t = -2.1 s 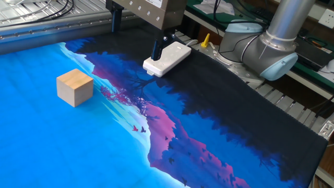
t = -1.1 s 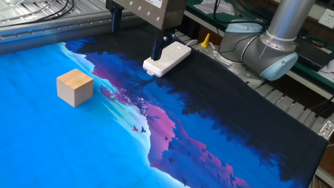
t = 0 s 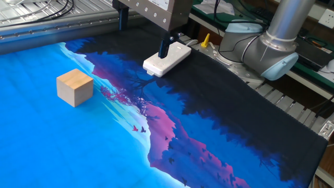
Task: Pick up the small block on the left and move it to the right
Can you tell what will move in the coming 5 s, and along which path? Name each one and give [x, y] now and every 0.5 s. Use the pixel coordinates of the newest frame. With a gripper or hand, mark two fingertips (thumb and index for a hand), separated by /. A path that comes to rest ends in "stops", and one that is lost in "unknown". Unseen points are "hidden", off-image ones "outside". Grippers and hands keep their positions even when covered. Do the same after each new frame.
gripper: [144, 42]/[142, 41] [148, 47]/[146, 45] [177, 68]/[135, 48] [151, 57]/[134, 46] [161, 61]/[142, 51] [148, 54]/[129, 42] [127, 42]/[124, 40] [125, 40]/[122, 39] [125, 41]/[122, 39] [126, 41]/[124, 39] [130, 42]/[127, 40]

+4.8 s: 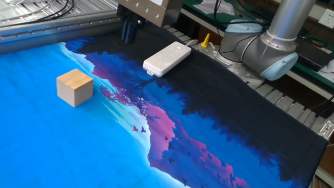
gripper: [129, 41]/[126, 40] [126, 40]/[123, 38] [117, 40]/[115, 39] [130, 46]/[128, 44] [138, 46]/[136, 45] [128, 44]/[126, 43] [117, 42]/[115, 40] [103, 33]/[101, 32] [88, 34]/[86, 33] [81, 44]/[79, 43] [85, 51]/[69, 43]

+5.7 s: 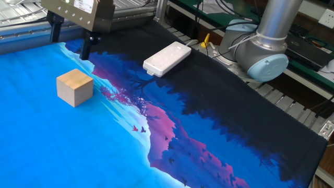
gripper: [83, 59]/[55, 45] [80, 64]/[52, 49] [77, 68]/[48, 51] [73, 70]/[52, 56] [89, 69]/[69, 57] [89, 70]/[69, 58] [86, 74]/[66, 62] [86, 77]/[65, 65] [92, 77]/[72, 65] [100, 74]/[81, 63] [102, 72]/[83, 61]

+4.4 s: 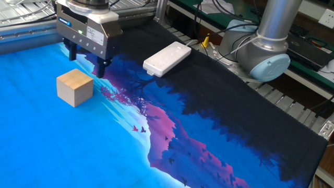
gripper: [97, 76]/[77, 64] [102, 72]/[83, 61] [97, 74]/[78, 63] [91, 78]/[78, 69] [88, 83]/[76, 75] [85, 90]/[73, 82] [84, 94]/[73, 86] [79, 89]/[77, 88] stops

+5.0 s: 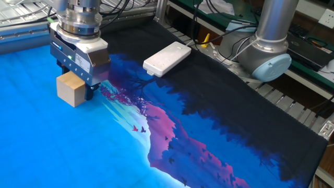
gripper: [79, 91]/[77, 90] [83, 98]/[72, 89] [89, 105]/[64, 89] [83, 102]/[65, 90] [76, 96]/[71, 91] [74, 93]/[73, 92] [70, 92]/[69, 91] [68, 93]/[66, 91] [84, 108]/[62, 91] [77, 103]/[65, 95] [68, 97]/[67, 95]

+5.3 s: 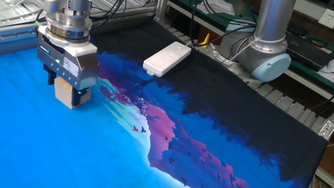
human hand: outside outside outside outside outside outside outside outside [19, 71]/[31, 36] [21, 78]/[30, 40] [23, 85]/[29, 43]
gripper: [65, 96]/[63, 95] [78, 108]/[55, 91] [67, 102]/[61, 98] [63, 95]/[61, 94] [66, 92]/[64, 90] [66, 83]/[64, 81] [65, 80]/[63, 78] [61, 80]/[57, 78] [60, 66]/[56, 65] [60, 67]/[57, 66] [54, 67]/[50, 65]

